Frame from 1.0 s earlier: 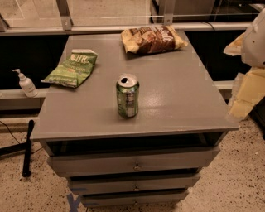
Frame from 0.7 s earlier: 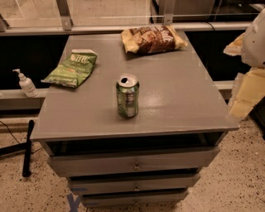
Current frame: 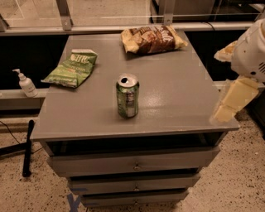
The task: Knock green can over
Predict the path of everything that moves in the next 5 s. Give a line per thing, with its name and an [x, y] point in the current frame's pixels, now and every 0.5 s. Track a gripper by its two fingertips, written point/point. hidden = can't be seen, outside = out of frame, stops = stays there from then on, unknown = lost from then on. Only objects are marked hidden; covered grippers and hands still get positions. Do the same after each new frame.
green soda can: [128, 96] [128, 96] [128, 96] [128, 96] [125, 96] [124, 93] [128, 84] [133, 81] [138, 89] [139, 89] [139, 91]
robot gripper with yellow fingers: [214, 122]/[215, 57] [182, 128]/[191, 71] [150, 133]/[167, 83] [129, 132]/[148, 86] [114, 118]/[130, 84] [107, 105]/[118, 83] [114, 97]/[122, 76] [125, 95]/[127, 73] [133, 105]/[130, 80] [134, 105]/[131, 81] [136, 108]/[131, 84]

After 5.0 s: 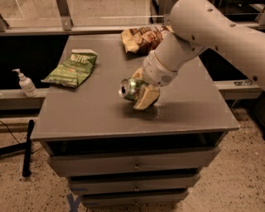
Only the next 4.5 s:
green soda can: [139, 91] [142, 90] [144, 85] [145, 86] [146, 94] [145, 100] [142, 102] [141, 104] [141, 106] [141, 106]
robot gripper with yellow fingers: [136, 108]/[131, 84] [141, 107]/[134, 82] [149, 102]/[137, 79] [151, 102]/[136, 79] [151, 110]/[136, 86] [150, 117]/[136, 93] [148, 119]/[134, 95] [150, 123]/[132, 92] [159, 129]/[129, 82] [163, 128]/[134, 81]

